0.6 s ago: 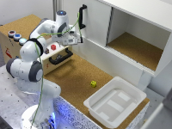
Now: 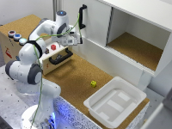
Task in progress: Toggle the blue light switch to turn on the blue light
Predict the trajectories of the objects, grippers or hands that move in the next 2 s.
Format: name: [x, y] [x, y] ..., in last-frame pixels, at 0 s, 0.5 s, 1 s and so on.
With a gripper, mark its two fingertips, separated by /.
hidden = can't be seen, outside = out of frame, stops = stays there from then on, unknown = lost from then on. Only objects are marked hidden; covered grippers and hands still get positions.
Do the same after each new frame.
gripper: [71, 43]/[61, 44] [68, 41]/[58, 42] [52, 32]/[41, 34] [35, 25]/[25, 28] [22, 25]/[12, 27]

